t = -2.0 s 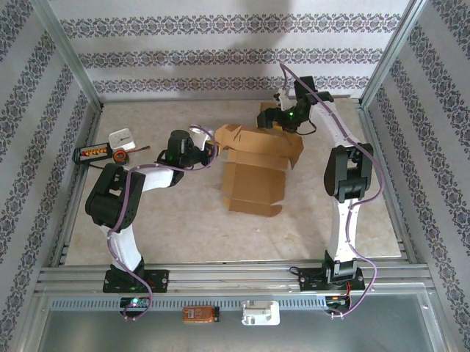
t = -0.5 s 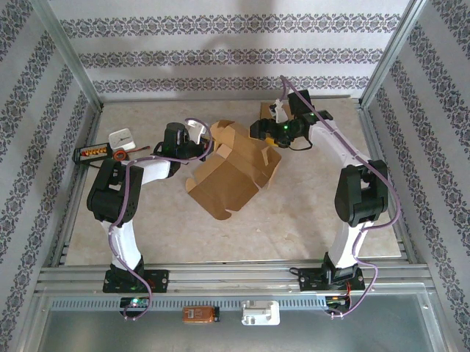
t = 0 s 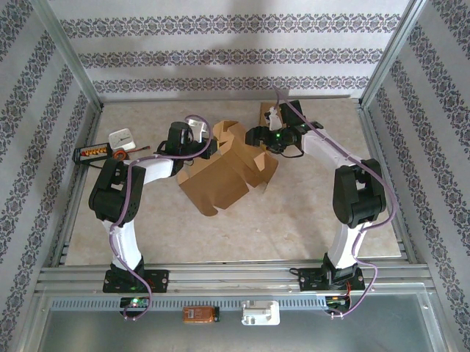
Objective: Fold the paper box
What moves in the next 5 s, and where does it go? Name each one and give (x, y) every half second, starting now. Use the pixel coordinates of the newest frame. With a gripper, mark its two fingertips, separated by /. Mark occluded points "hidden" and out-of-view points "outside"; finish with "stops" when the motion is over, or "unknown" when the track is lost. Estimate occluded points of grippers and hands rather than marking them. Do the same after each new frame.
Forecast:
robot's left gripper: (218, 143)/(218, 143) (215, 154)/(215, 154) (207, 161)/(217, 162) (180, 125)/(196, 133) (201, 133)/(208, 142) (217, 142)/(221, 148) (226, 144)/(228, 152) (232, 145)/(233, 146) (237, 144)/(238, 146) (233, 144)/(233, 145) (233, 143)/(235, 145)
robot's right gripper: (246, 142)/(259, 147) (240, 147)/(255, 148) (239, 150)/(254, 148) (240, 150)/(256, 148) (240, 149)/(255, 149) (239, 149)/(253, 149) (237, 151)/(250, 151) (237, 152)/(248, 153) (237, 151)/(248, 152) (240, 147)/(253, 150) (241, 148)/(254, 151)

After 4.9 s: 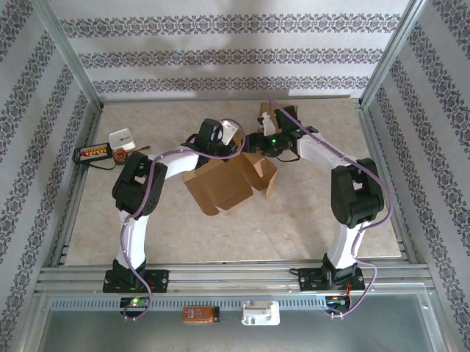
brown cardboard box with open lid: (231, 173) (230, 179) (228, 182) (230, 182) (234, 191) (234, 192) (233, 192) (235, 191) stops
robot's left gripper: (231, 144)/(235, 147) (229, 147)/(230, 147) (221, 154)/(228, 156) (227, 151)/(228, 152) (217, 161)/(220, 162) (201, 160)/(221, 164) (187, 144)/(207, 139) (209, 153)/(222, 147) stops
robot's right gripper: (241, 149)/(253, 151) (240, 146)/(254, 149) (235, 153)/(247, 155) (236, 151)/(248, 152) (254, 131)/(274, 138) (260, 152)/(280, 163) (249, 159)/(266, 174) (246, 156)/(263, 170) (250, 151)/(267, 165) (241, 151)/(253, 160) (242, 150)/(256, 159)

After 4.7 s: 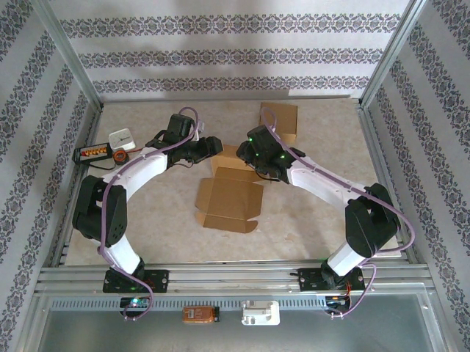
robot's left gripper: (211, 154)/(222, 149) (212, 154)/(223, 149) (212, 155)/(223, 150) (213, 156)/(224, 150) (213, 156)/(224, 151) (213, 156)/(224, 151) (213, 156)/(224, 151) (211, 155)/(223, 149) (201, 157)/(213, 154) (242, 195)/(242, 195) (251, 203)/(251, 203)
robot's right gripper: (242, 152)/(252, 159) (245, 152)/(263, 160) (245, 186)/(265, 190) (250, 173)/(272, 180) (247, 170)/(267, 177) (239, 166)/(256, 172) (236, 170)/(254, 174) (256, 168)/(281, 171) (269, 164)/(277, 165) stops

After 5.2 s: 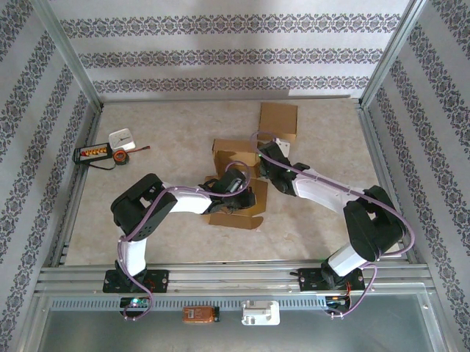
brown cardboard box with open lid: (236, 184) (238, 183) (238, 184) (238, 186) (235, 190) (231, 195) (225, 194) (220, 194) (219, 193) (219, 192) (221, 189)
robot's left gripper: (254, 202)/(254, 201) (254, 200)/(254, 200) (248, 196)/(255, 195) (208, 163)/(222, 157) (205, 157)/(219, 148) (193, 175)/(205, 166) (191, 170)/(202, 160) (187, 167)/(198, 158) stops
robot's right gripper: (269, 165)/(272, 165) (266, 172)/(269, 173) (266, 175)/(269, 177) (266, 175)/(268, 176) (262, 174)/(264, 175) (242, 176)/(245, 177) (224, 182)/(230, 183) (216, 185)/(233, 181) (251, 160)/(270, 156) (234, 171)/(246, 160) (221, 163)/(228, 157)

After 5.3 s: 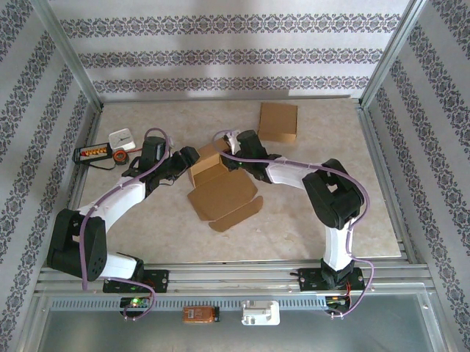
brown cardboard box with open lid: (221, 186) (214, 189) (214, 188) (218, 181) (239, 160) (268, 162) (257, 175) (257, 175) (258, 175) (257, 173) (255, 172)
robot's left gripper: (187, 166)/(198, 156) (182, 167)/(193, 157) (180, 169)/(191, 158) (157, 162)/(175, 152) (160, 155)/(184, 168) (191, 182)/(204, 213) (191, 196)/(198, 227) (192, 191)/(201, 222) (155, 161)/(185, 176) (171, 166)/(198, 174) (184, 174)/(206, 187)
robot's right gripper: (222, 156)/(226, 155) (217, 163)/(224, 162) (217, 160)/(220, 159) (225, 146)/(226, 145) (224, 135)/(225, 134) (230, 174)/(228, 171) (228, 199)/(222, 193) (225, 189)/(219, 177) (247, 145)/(267, 138) (269, 183)/(287, 192) (256, 198)/(267, 202)

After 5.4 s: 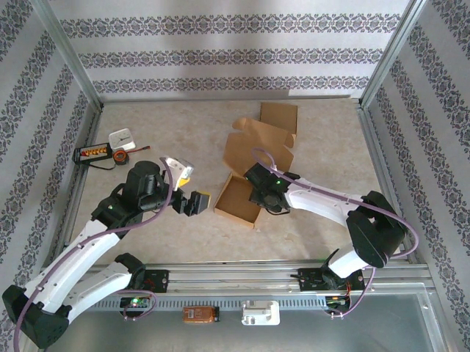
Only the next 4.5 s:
brown cardboard box with open lid: (253, 170) (242, 166) (232, 160) (221, 149) (211, 139) (211, 139) (211, 139) (211, 139) (213, 139) (214, 142)
robot's left gripper: (190, 179)/(210, 195) (207, 196)/(217, 218) (205, 193)/(216, 216) (186, 175)/(209, 185) (175, 176)/(201, 180) (158, 149)/(185, 147) (172, 126)/(193, 125) (176, 115)/(194, 116) (181, 114)/(189, 115) (186, 114)/(186, 114)
robot's right gripper: (257, 197)/(270, 202) (262, 202)/(268, 204) (247, 176)/(250, 176) (232, 156)/(236, 157) (229, 159)/(241, 160) (232, 130)/(255, 128) (233, 104)/(248, 105) (231, 111)/(239, 111) (233, 112)/(237, 112) (231, 112)/(233, 112)

